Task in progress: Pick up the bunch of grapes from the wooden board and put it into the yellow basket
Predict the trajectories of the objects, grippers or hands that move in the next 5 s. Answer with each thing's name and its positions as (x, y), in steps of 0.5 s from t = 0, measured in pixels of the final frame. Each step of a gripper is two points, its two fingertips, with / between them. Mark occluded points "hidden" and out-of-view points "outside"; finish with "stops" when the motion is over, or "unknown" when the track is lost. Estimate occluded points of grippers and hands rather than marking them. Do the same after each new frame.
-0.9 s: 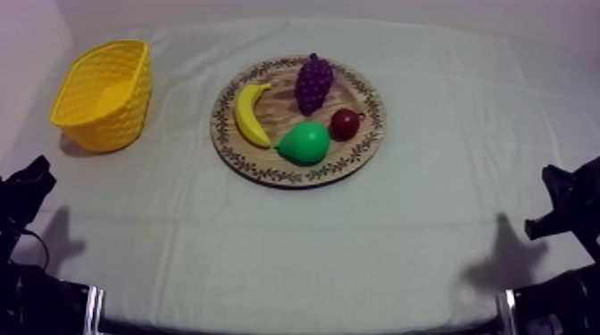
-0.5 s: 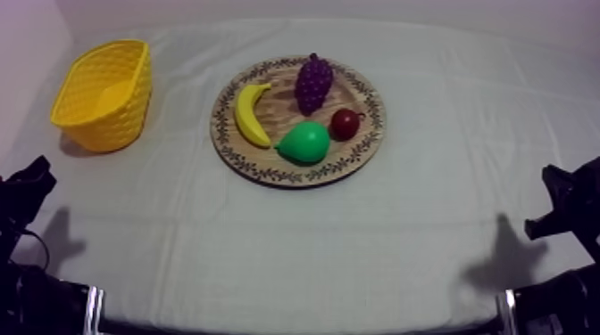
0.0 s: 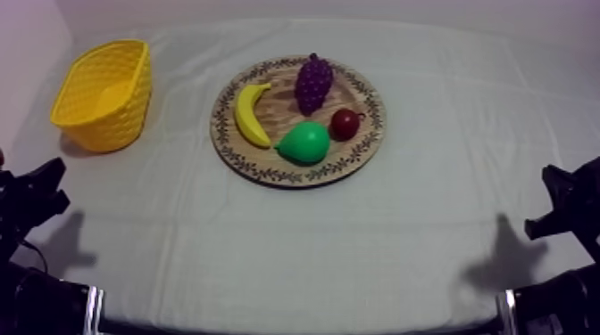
purple grape bunch: (314, 85) (314, 85) (314, 85) (314, 85) (314, 85) (314, 85) (314, 85) (314, 85) (314, 85) (314, 85) (312, 67)
robot's left gripper: (60, 169)/(60, 169) (73, 152)/(73, 152) (115, 89)/(115, 89) (230, 49)/(230, 49) (312, 37)/(314, 37) (308, 34)/(333, 36) (288, 39)/(344, 44) (287, 57)/(343, 66) (289, 73)/(340, 86) (300, 83)/(335, 94) (300, 68)/(337, 80)

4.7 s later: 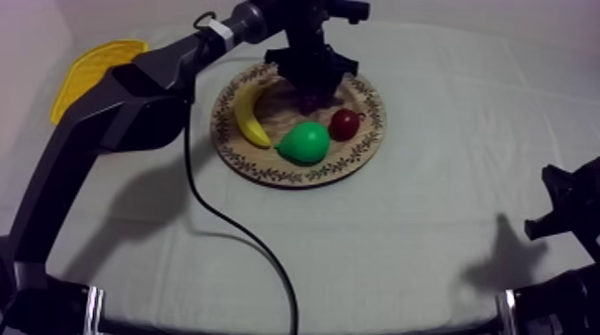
purple grape bunch: (314, 85) (310, 55) (293, 25) (201, 11) (114, 23) (92, 51) (102, 83) (104, 102) (100, 112) (98, 118) (98, 118)
robot's left gripper: (299, 81)/(335, 93) (298, 51)/(338, 62) (276, 26)/(320, 36) (184, 15)/(226, 17) (90, 34)/(129, 28) (66, 48)/(105, 40) (79, 74)/(117, 67) (75, 80)/(124, 70) (66, 67)/(106, 57) (62, 78)/(74, 75) (60, 129)/(60, 129)

